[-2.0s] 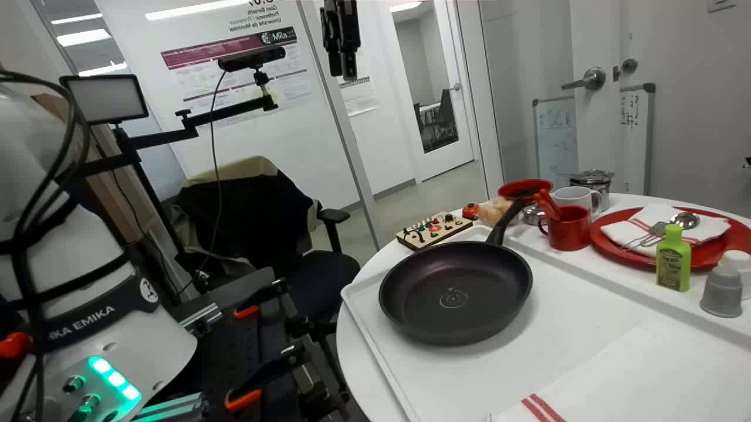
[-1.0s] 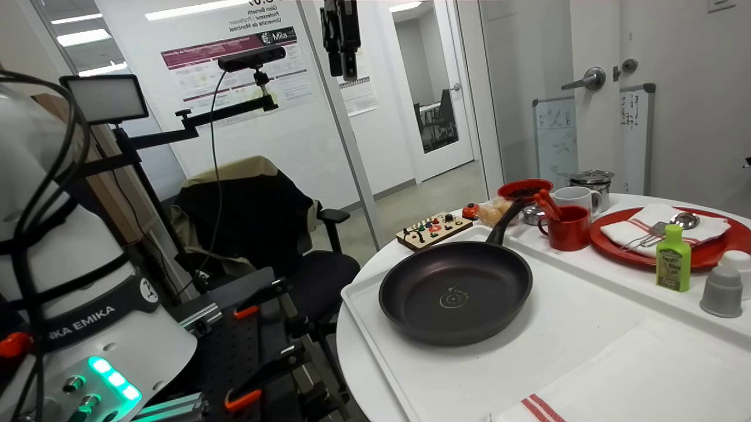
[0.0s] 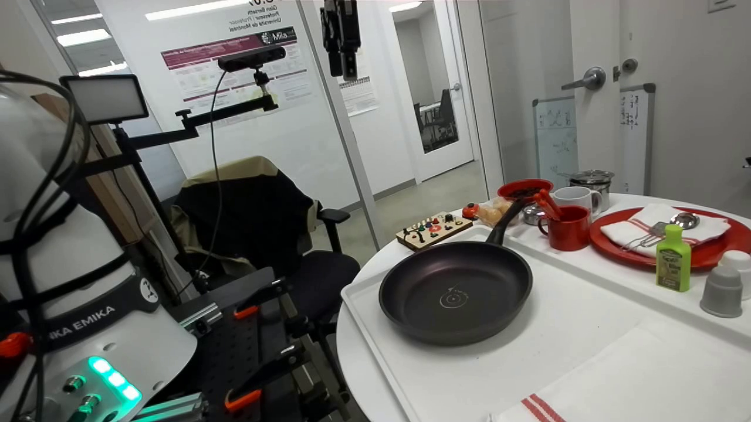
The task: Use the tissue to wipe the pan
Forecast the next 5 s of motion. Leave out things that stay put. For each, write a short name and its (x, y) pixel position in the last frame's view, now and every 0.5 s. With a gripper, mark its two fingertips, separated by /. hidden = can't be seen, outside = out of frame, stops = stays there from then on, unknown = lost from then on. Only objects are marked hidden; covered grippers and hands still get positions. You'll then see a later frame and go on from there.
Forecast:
gripper: (353, 81)/(340, 77) (353, 81)/(340, 77) (364, 82)/(350, 79) (419, 76)/(400, 79) (506, 56)/(477, 63) (623, 97)/(578, 98) (660, 186)/(609, 172) (666, 246)/(608, 224) (664, 250)/(608, 227) (664, 250)/(608, 227) (669, 256)/(610, 232)

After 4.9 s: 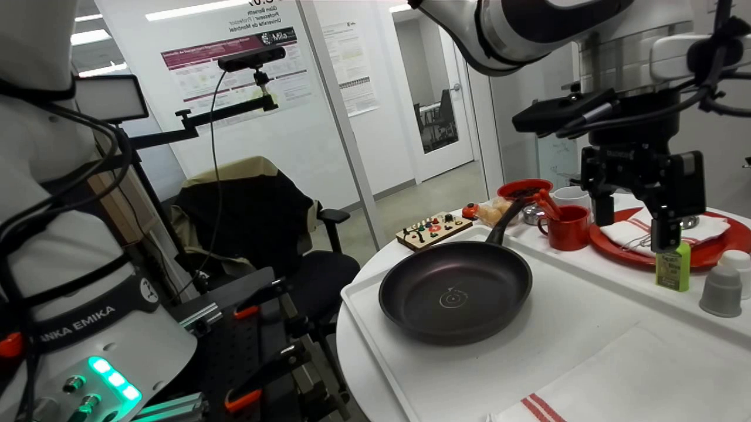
white towel with red stripes: (648, 389) (648, 389) (648, 389) (648, 389) (648, 389) (648, 389) (648, 389) (651, 387) (654, 385) (656, 381) (643, 374)
gripper: (665, 252)/(608, 228) (714, 289)/(631, 262) outside/(663, 324) (747, 345)/(645, 323) (722, 371)/(630, 339) (698, 405)/(614, 365) (697, 411)/(618, 370) (693, 403)/(654, 383) (681, 392)/(674, 389) (694, 383)/(687, 380) (684, 351)/(676, 349)

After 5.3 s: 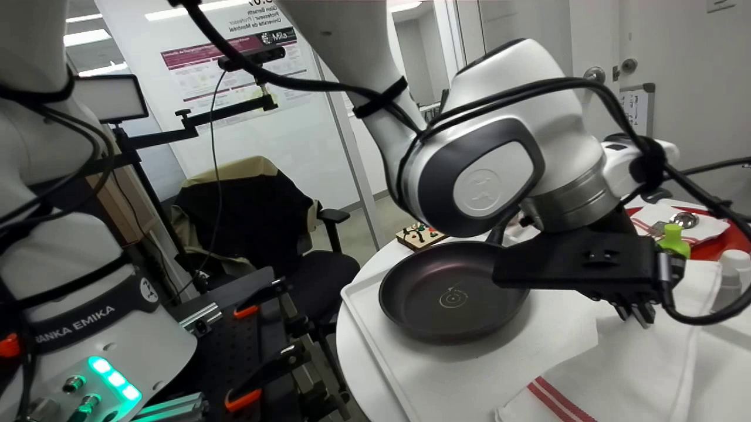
white towel with red stripes: (625, 366) (587, 319) (548, 272) (508, 250) (467, 256) (458, 278) (472, 301) stops
gripper: (644, 321)/(638, 320) (584, 267)/(579, 268) (541, 198)/(537, 201) (499, 180)/(496, 183) (444, 204)/(442, 207) (457, 198)/(442, 214) (535, 179)/(485, 229) (566, 193)/(503, 232) (486, 201)/(436, 219) (509, 252)/(455, 248) (553, 287)/(496, 270)

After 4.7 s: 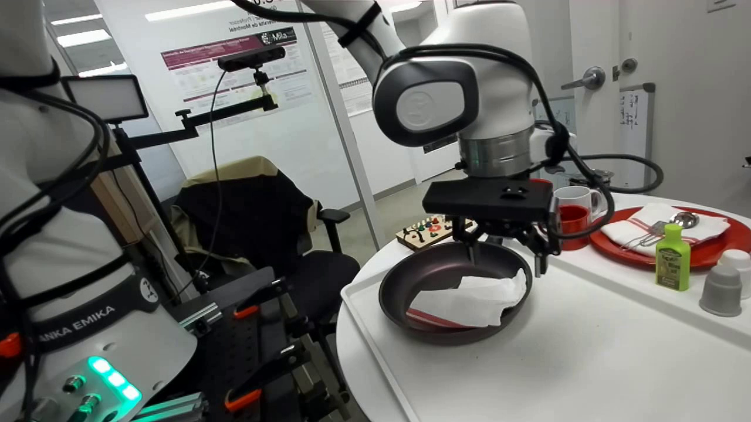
gripper: (536, 273)/(477, 263) (549, 284)/(496, 266) (525, 277)/(479, 262) (504, 284)/(460, 273) (502, 287)/(458, 276) (502, 287)/(458, 276) (502, 287)/(458, 276) (489, 285)/(448, 274) (476, 286)/(443, 265) (478, 285)/(450, 260) (461, 293)/(438, 268)

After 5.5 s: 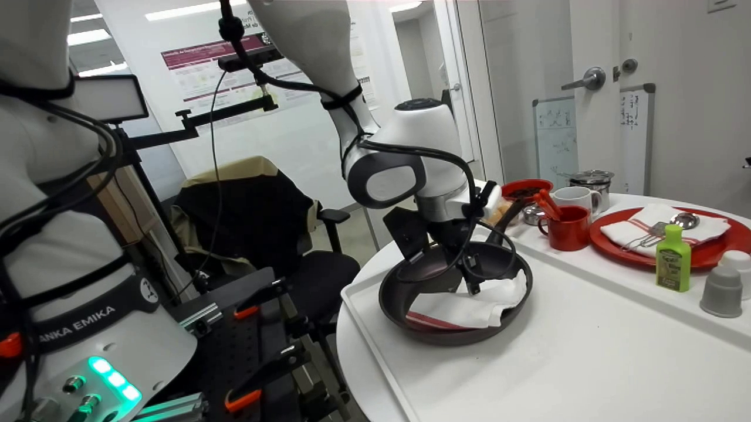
white towel with red stripes: (472, 304) (472, 306) (469, 306) (465, 299) (462, 291) (448, 289) (427, 291) (414, 305) (408, 314) (422, 308) (452, 308)
black frying pan: (458, 288) (458, 288) (458, 288) (458, 288) (458, 288) (455, 290) (451, 293) (444, 305) (440, 312) stops
gripper: (474, 291)/(453, 265) (493, 311)/(471, 282) (486, 319)/(466, 293) (487, 322)/(477, 310) (482, 305)/(480, 302) (457, 286)/(454, 284) (442, 292)/(439, 290) (427, 312)/(423, 312) (422, 316)/(418, 316) (431, 302)/(428, 302) (469, 289)/(466, 289)

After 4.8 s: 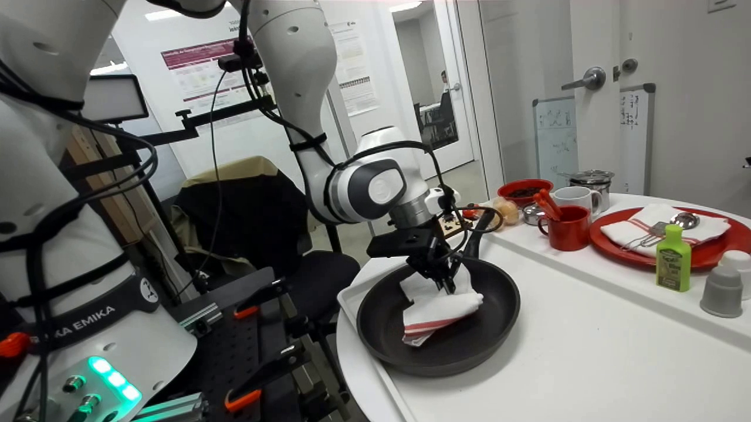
white towel with red stripes: (439, 301) (472, 319) (478, 318) (471, 308) (452, 305) (429, 303) (407, 301) (414, 323) (447, 339) (462, 344) (459, 346)
black frying pan: (440, 312) (444, 314) (445, 315) (446, 315) (446, 316) (445, 316) (445, 316) (447, 318) (452, 322) stops
gripper: (450, 291)/(447, 291) (502, 303)/(497, 303) (502, 324)/(497, 323) (484, 304)/(481, 303) (459, 280)/(456, 279) (431, 286)/(427, 285) (422, 296)/(419, 295) (426, 320)/(422, 319) (457, 339)/(453, 339) (491, 351)/(486, 352) (479, 356)/(475, 357)

